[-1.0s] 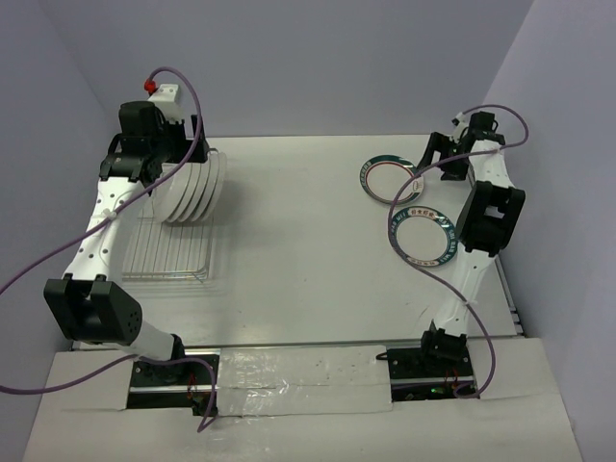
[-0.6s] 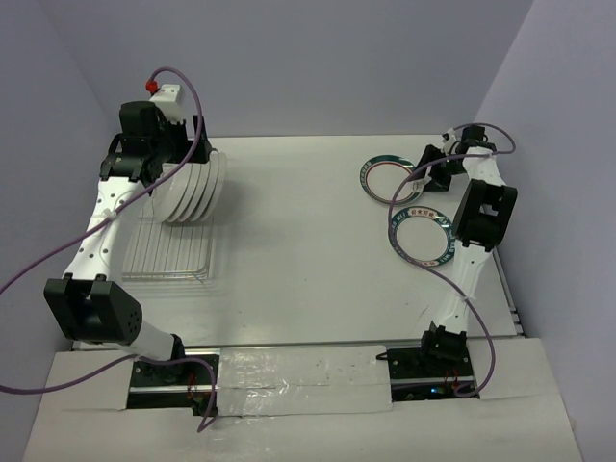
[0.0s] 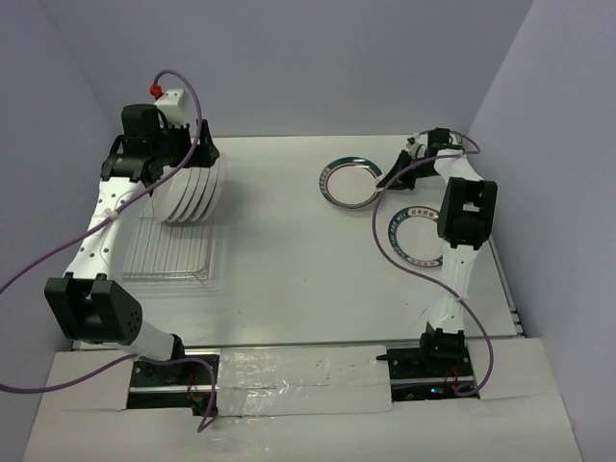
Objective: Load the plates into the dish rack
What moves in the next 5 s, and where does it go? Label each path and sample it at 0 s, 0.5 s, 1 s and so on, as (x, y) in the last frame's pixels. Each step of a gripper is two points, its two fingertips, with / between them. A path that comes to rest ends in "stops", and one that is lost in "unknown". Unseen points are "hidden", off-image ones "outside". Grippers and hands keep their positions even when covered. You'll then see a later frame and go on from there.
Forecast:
plate with green and red rim: (351, 183) (294, 170) (271, 191) (257, 181) (165, 147) (123, 162) (137, 175) (145, 180) (154, 187) (163, 191) (163, 191)
robot's left gripper: (187, 151)/(218, 153) (213, 156)/(238, 161) (237, 180)/(253, 185) (248, 183)/(248, 183) (137, 147)/(138, 147) (105, 165)/(106, 165) (120, 170)/(120, 171) (126, 172)/(134, 174) (147, 180)/(163, 182) (151, 156)/(183, 162) (179, 149)/(211, 160)
robot's right gripper: (378, 187)/(378, 187) (318, 160)/(318, 160) (303, 177)/(303, 177) (296, 178)/(309, 171) (304, 170)/(322, 163) (316, 172)/(335, 166) (321, 172)/(340, 167) (327, 173)/(347, 169) (367, 172)/(391, 170) (419, 192)/(444, 192) (450, 224)/(471, 226)

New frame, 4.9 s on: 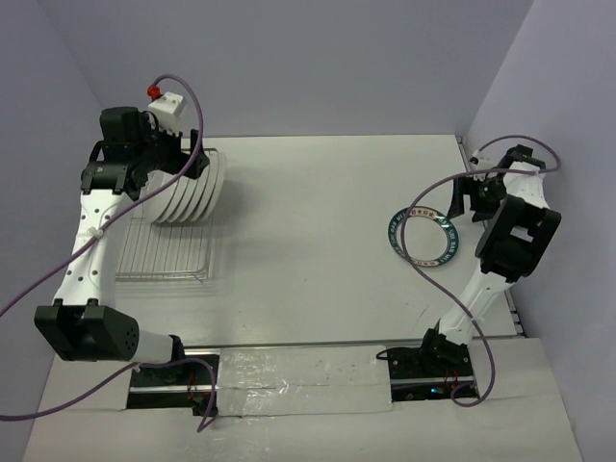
plate with lettered green rim: (423, 236) (419, 236) (398, 235) (346, 221) (291, 211) (255, 195) (174, 155) (121, 159) (127, 173) (138, 183) (151, 191)
robot's left gripper: (176, 149)/(208, 160) (178, 151)/(211, 162) (179, 154)/(211, 165) (219, 166)/(243, 178) (253, 195)/(270, 211) (261, 205)/(262, 206) (150, 154)/(152, 154) (101, 163)/(104, 163) (112, 172)/(114, 172) (124, 183)/(126, 184) (135, 179)/(160, 184)
robot's right gripper: (447, 218)/(471, 220) (447, 233)/(459, 234) (422, 234)/(422, 234) (364, 197)/(364, 197) (319, 188)/(319, 188) (306, 183)/(306, 183) (297, 187)/(316, 171) (299, 187)/(318, 173) (300, 188)/(319, 176) (303, 187)/(322, 175) (305, 189)/(324, 178)

